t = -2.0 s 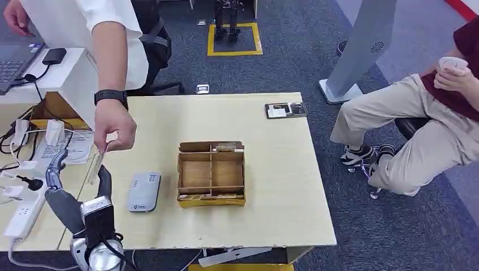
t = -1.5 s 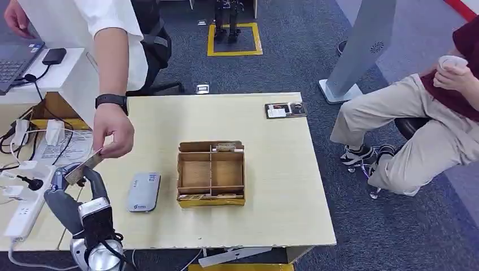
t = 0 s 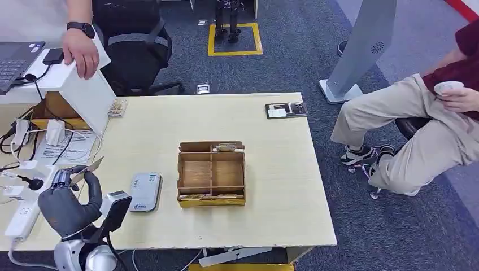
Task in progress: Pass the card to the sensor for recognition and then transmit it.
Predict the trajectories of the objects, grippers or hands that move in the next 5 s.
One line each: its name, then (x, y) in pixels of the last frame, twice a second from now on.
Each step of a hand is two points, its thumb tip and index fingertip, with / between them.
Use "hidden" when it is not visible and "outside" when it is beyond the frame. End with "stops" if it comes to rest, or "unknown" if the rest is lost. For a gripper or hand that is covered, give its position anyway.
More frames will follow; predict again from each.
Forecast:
patterned card: (87, 171) (107, 174) (127, 178) (140, 181) (135, 184) (128, 186) (121, 188) (108, 192) (106, 195) (117, 201) (126, 203)
white handheld object: (449, 89) (441, 92) (434, 95) (428, 101) (427, 106) (427, 115) (433, 122) (434, 125) (431, 124) (427, 124) (425, 125)
robot hand: (87, 173)/(83, 168) (107, 177)/(104, 171) (127, 180)/(125, 175) (140, 183)/(137, 177) (135, 185)/(133, 179) (129, 188)/(126, 181) (122, 190)/(118, 184) (108, 194)/(105, 188) (107, 197)/(103, 191) (117, 202)/(114, 196) (127, 206)/(123, 199)
standing person's right hand: (67, 64)/(81, 77) (65, 67)/(79, 80) (63, 71)/(77, 83) stops
seated person's hand: (447, 90)/(438, 96) (440, 92)/(431, 98) (432, 94)/(423, 100) (429, 100)/(419, 106) (428, 106)/(418, 112) (431, 112)/(422, 121) (437, 116)/(428, 127) (435, 118)/(430, 131) (432, 117)/(426, 130) (431, 117)/(422, 130) (429, 118)/(419, 131)

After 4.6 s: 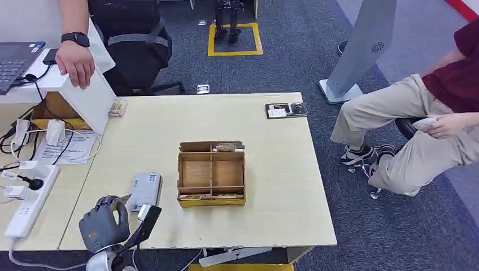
patterned card: (120, 202) (127, 204) (133, 205) (137, 206) (135, 204) (123, 198) (120, 198) (120, 199) (125, 201) (130, 204) (141, 194)
gray card reader: (144, 192) (148, 188) (154, 182) (157, 180) (156, 181) (151, 187) (143, 194) stops
white handheld object: (426, 124) (425, 125) (424, 124) (427, 120) (433, 112) (430, 105) (410, 108) (403, 114) (402, 116) stops
robot hand: (120, 204)/(117, 198) (129, 207)/(125, 200) (135, 208)/(131, 201) (140, 209)/(136, 201) (138, 206)/(135, 199) (125, 200)/(121, 193) (122, 200)/(118, 193) (122, 200)/(119, 194) (128, 203)/(125, 196) (134, 205)/(131, 198) (144, 195)/(141, 189)
standing person's right hand: (62, 73)/(76, 85) (62, 73)/(76, 85) (110, 120)/(125, 131) (133, 142)/(142, 155) (143, 156)/(148, 168) (142, 170)/(152, 174) (132, 165)/(141, 173) (131, 152)/(142, 169) (133, 145)/(143, 155) (135, 138)/(144, 141) (136, 131)/(144, 135)
seated person's hand: (430, 118)/(421, 130) (429, 118)/(419, 131) (427, 117)/(418, 130) (430, 115)/(421, 126) (436, 107)/(428, 116) (431, 103)/(422, 110) (412, 106)/(403, 113) (406, 110)/(396, 119) stops

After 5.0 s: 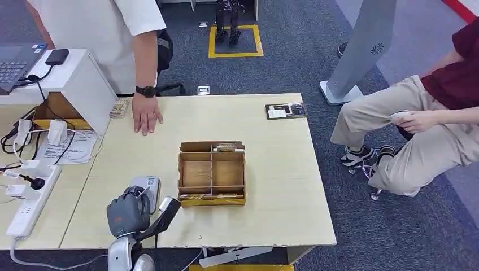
patterned card: (141, 194) (141, 194) (141, 193) (130, 181) (115, 165) (121, 143) (128, 121) (130, 112) stops
white handheld object: (402, 118) (402, 118) (412, 103) (413, 84) (412, 64) (427, 63) (442, 62) (455, 63) (468, 65) (471, 66) (466, 66)
robot hand: (144, 195)/(141, 189) (144, 195)/(141, 188) (146, 194)/(143, 187) (134, 183)/(129, 176) (118, 168)/(111, 162) (121, 158)/(92, 147) (124, 147)/(73, 132) (130, 152)/(69, 133) (138, 166)/(75, 144) (148, 176)/(88, 150) (161, 184)/(108, 152)
standing person's right hand: (136, 131)/(144, 135) (137, 126)/(146, 138) (129, 131)/(138, 144) (121, 139)/(130, 152) (113, 147)/(121, 160) (121, 130)/(128, 138) (130, 112)/(134, 116) (126, 106)/(130, 108) (115, 107)/(119, 111) (111, 102)/(115, 108) (111, 97)/(114, 105)
seated person's hand: (405, 113)/(396, 123) (405, 113)/(396, 123) (412, 99)/(402, 106) (414, 80)/(402, 87) (415, 59)/(400, 67) (430, 59)/(415, 66) (445, 58)/(429, 65) (458, 60)/(443, 66) (469, 64)/(456, 69) (472, 65)/(458, 70) (467, 65)/(454, 70)

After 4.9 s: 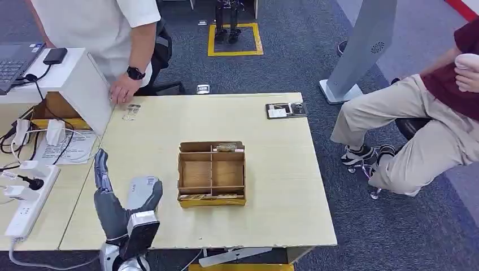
patterned card: (131, 112) (123, 110) (117, 109) stops
divided cardboard box: (212, 174) (212, 174) (212, 174) (212, 174) (212, 174) (212, 174) (212, 174) (211, 178) (210, 182) (210, 186) (210, 187)
yellow patterned card: (193, 198) (193, 198) (193, 198) (193, 198) (193, 198) (193, 198) (193, 198) (194, 201) (195, 206) (196, 210) (185, 192)
white handheld object: (468, 65) (461, 72) (455, 77) (449, 79) (443, 82) (438, 85) (432, 85) (431, 84) (432, 82) (432, 81) (429, 69)
robot hand: (159, 182)/(103, 152) (171, 190)/(128, 154) (185, 202)/(158, 160) (193, 212)/(178, 169) (190, 212)/(184, 171) (189, 211)/(187, 171) (190, 213)/(191, 174) (190, 213)/(192, 182) (189, 213)/(192, 191) (189, 212)/(192, 199) (177, 194)/(180, 183)
standing person's right hand: (112, 96)/(115, 103) (109, 103)/(113, 112) (107, 108)/(112, 118) (107, 107)/(113, 118) (107, 107)/(114, 118) (107, 107)/(114, 118) (107, 107)/(114, 118) (107, 107)/(114, 118) (107, 107)/(114, 118) (107, 107)/(114, 118) (122, 110)/(131, 120)
seated person's hand: (469, 65)/(455, 70) (462, 66)/(448, 70) (456, 67)/(442, 72) (450, 70)/(436, 75) (444, 73)/(431, 80) (437, 76)/(426, 84) (430, 79)/(418, 85) (430, 79)/(417, 84) (431, 78)/(419, 83) (433, 76)/(420, 82) (432, 64)/(417, 68)

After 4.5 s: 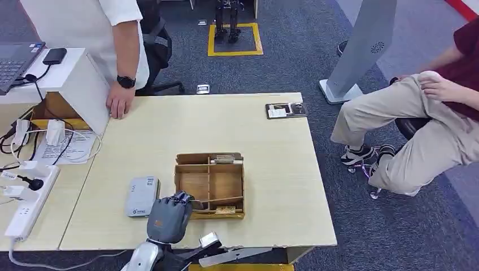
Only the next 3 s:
yellow patterned card: (196, 210) (185, 192) (174, 174) (163, 157) (153, 143) (143, 129) (135, 118)
white handheld object: (432, 81) (429, 69) (426, 57) (427, 47) (441, 47) (456, 47) (468, 47)
robot hand: (189, 212)/(192, 199) (177, 194)/(180, 183) (165, 176)/(167, 168) (155, 160)/(153, 152) (153, 151)/(131, 138) (152, 142)/(110, 123) (150, 135)/(93, 112)
standing person's right hand: (107, 107)/(114, 118) (122, 110)/(131, 120) (137, 113)/(149, 122) (149, 115)/(161, 124) (145, 113)/(156, 120) (141, 111)/(150, 117) (138, 110)/(146, 115)
seated person's hand: (433, 76)/(420, 82) (432, 64)/(417, 68) (430, 52)/(414, 55) (432, 42)/(414, 45) (444, 43)/(428, 47) (456, 44)/(441, 48) (466, 45)/(452, 49)

